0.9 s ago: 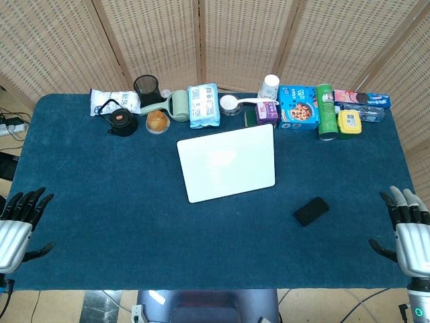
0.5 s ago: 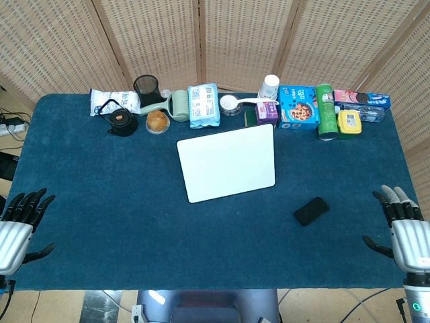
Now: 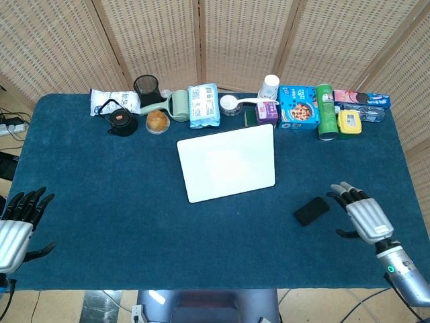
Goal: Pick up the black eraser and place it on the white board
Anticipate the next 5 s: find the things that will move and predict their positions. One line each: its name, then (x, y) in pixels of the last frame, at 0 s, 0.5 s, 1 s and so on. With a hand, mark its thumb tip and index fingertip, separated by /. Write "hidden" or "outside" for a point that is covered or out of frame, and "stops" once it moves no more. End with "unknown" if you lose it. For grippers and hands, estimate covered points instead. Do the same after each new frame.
black eraser: (312, 211) (312, 211) (312, 211) (310, 210) (298, 200) (263, 182) (244, 168) (240, 163) (242, 165) (245, 166) hidden
left robot hand: (56, 244)/(54, 194) (56, 243)/(55, 193) (56, 242)/(54, 192) (54, 243)/(53, 193) (53, 243)/(51, 192) (52, 242)/(50, 191) (51, 242)/(48, 191) (49, 242)/(46, 191) stops
right robot hand: (337, 231)/(327, 194) (320, 227)/(307, 196) (312, 225)/(302, 197) (308, 223)/(298, 197) (296, 213)/(287, 188) (263, 195)/(252, 173) (245, 181)/(232, 159) (240, 176)/(228, 153) (238, 174)/(225, 145) (235, 173)/(223, 137) (242, 173)/(232, 135)

